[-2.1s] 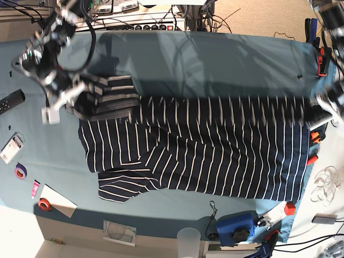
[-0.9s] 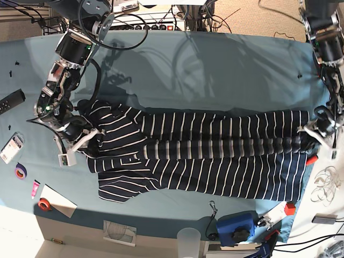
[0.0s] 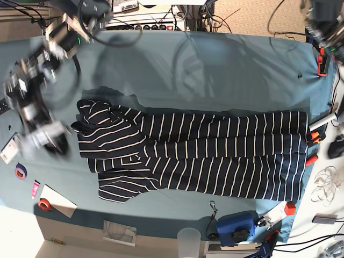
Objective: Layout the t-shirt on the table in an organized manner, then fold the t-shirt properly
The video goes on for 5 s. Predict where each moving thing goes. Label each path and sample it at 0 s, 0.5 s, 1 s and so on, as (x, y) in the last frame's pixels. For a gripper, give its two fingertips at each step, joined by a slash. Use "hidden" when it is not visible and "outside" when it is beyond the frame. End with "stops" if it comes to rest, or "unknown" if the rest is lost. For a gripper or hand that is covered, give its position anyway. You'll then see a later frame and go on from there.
navy white-striped t-shirt: (192, 152) (192, 152) (192, 152) (192, 152) (192, 152) (193, 152) (193, 150) (192, 147) (188, 139) (185, 127) (183, 119)
robot's left gripper: (337, 158)/(333, 159) (336, 123)/(332, 123) (338, 124)/(331, 124) (313, 122)/(307, 124) (308, 123)/(302, 126) (297, 124)/(296, 124) (302, 120)/(302, 120) (301, 118)/(300, 118) (300, 108)/(300, 108) (310, 101)/(309, 101) (310, 91)/(310, 92)
robot's right gripper: (70, 150)/(61, 149) (72, 102)/(65, 100) (101, 106)/(94, 104) (100, 107)/(93, 106) (98, 113)/(92, 112) (96, 113)/(95, 113) (87, 104)/(86, 104) (70, 101)/(69, 101) (62, 93)/(60, 93) (61, 73)/(60, 73) (51, 58)/(50, 58)

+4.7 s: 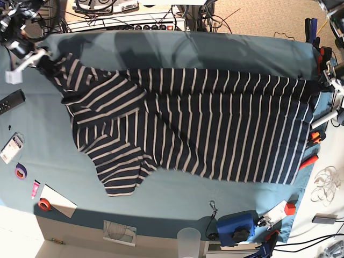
navy white-striped t-shirt: (184, 123) (182, 117) (181, 112) (181, 109) (181, 107) (182, 105) (182, 105) (182, 105) (181, 106) (179, 108) (176, 109)
robot's left gripper: (310, 94)/(309, 94) (310, 90)/(310, 90) (310, 80)/(309, 80) (310, 78)/(309, 78) (312, 79)/(309, 79) (331, 84)/(326, 85) (326, 114)/(320, 114) (331, 129)/(324, 129) stops
robot's right gripper: (56, 69)/(55, 69) (52, 57)/(51, 57) (52, 58)/(51, 57) (52, 53)/(51, 53) (53, 51)/(52, 51) (39, 65)/(35, 65) (28, 106)/(21, 105) (72, 167)/(65, 166) (102, 152)/(95, 153) (97, 152)/(97, 152) (77, 145)/(76, 145)

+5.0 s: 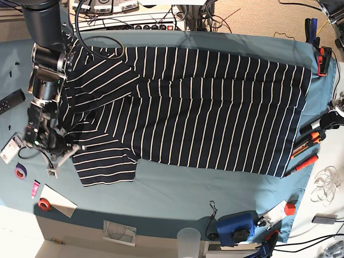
robot's left gripper: (330, 130)/(324, 130) (330, 130)/(324, 130) (330, 130)/(323, 131) (330, 131)/(323, 131) (331, 133)/(324, 133) (328, 133)/(321, 133) (299, 169)/(290, 168) (298, 170)/(289, 170) (289, 169)/(281, 169) (273, 167)/(271, 167) (275, 172)/(274, 172)
robot's right gripper: (77, 145)/(76, 145) (73, 157)/(67, 155) (73, 153)/(68, 151) (98, 157)/(93, 155) (94, 160)/(88, 159) (99, 155)/(93, 154) (99, 154)/(94, 153) (100, 154)/(95, 152) (101, 151)/(96, 150) (98, 151)/(93, 150) (92, 160)/(92, 159)

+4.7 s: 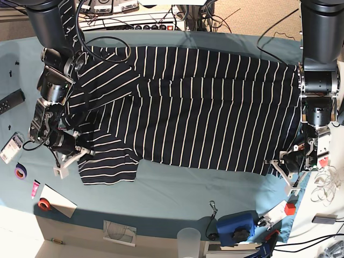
navy white-striped t-shirt: (176, 109) (176, 107) (176, 106) (176, 102) (175, 99) (174, 96) (173, 91) (173, 88) stops
robot's left gripper: (276, 169)/(275, 169) (279, 178)/(278, 178) (293, 170)/(293, 170) (291, 143)/(291, 143) (299, 148)/(299, 149) (295, 126)/(295, 126) (296, 113)/(296, 113) (309, 116)/(309, 116) (306, 104)/(306, 104) (304, 99)/(298, 98) (302, 100)/(295, 100)
robot's right gripper: (95, 153)/(94, 153) (87, 170)/(87, 170) (93, 166)/(92, 166) (87, 145)/(87, 145) (89, 132)/(89, 132) (89, 128)/(88, 128) (80, 117)/(79, 117) (76, 111)/(75, 111) (73, 103)/(73, 103) (88, 98)/(80, 100) (87, 99)/(80, 100)

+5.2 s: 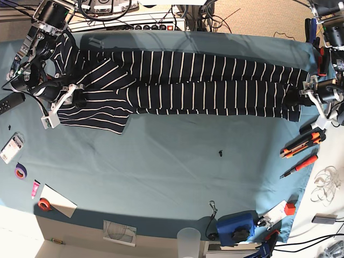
navy white-striped t-shirt: (171, 86) (180, 85) (183, 85) (173, 85) (163, 85) (155, 86) (153, 86) stops
robot's left gripper: (292, 101)/(285, 101) (302, 96)/(300, 96) (310, 113)/(308, 112) (283, 120)/(280, 118) (241, 98)/(238, 96) (196, 104)/(193, 101) (181, 102)/(178, 99) (168, 99)/(159, 91) (184, 111)/(175, 101) (214, 103)/(205, 97) (205, 100)/(196, 94)
robot's right gripper: (87, 99)/(80, 100) (87, 104)/(81, 105) (54, 106)/(48, 105) (54, 108)/(48, 107) (59, 108)/(53, 108) (70, 108)/(64, 108) (70, 107)/(64, 108) (68, 106)/(62, 106) (68, 106)/(62, 106) (65, 112)/(59, 112) (60, 91)/(48, 90)

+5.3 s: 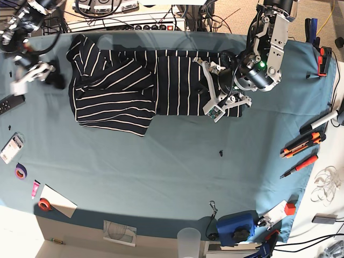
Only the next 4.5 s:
navy white-striped t-shirt: (152, 85) (152, 85) (152, 85) (152, 85) (140, 89) (129, 94) stops
robot's right gripper: (68, 83)/(59, 80) (95, 99)/(92, 97) (106, 100)/(101, 99) (109, 94)/(109, 94) (92, 100)/(91, 100) (81, 105)/(79, 106) (75, 101)/(67, 101) (47, 81)/(41, 79) (57, 88)/(53, 85) (78, 93)/(71, 92)

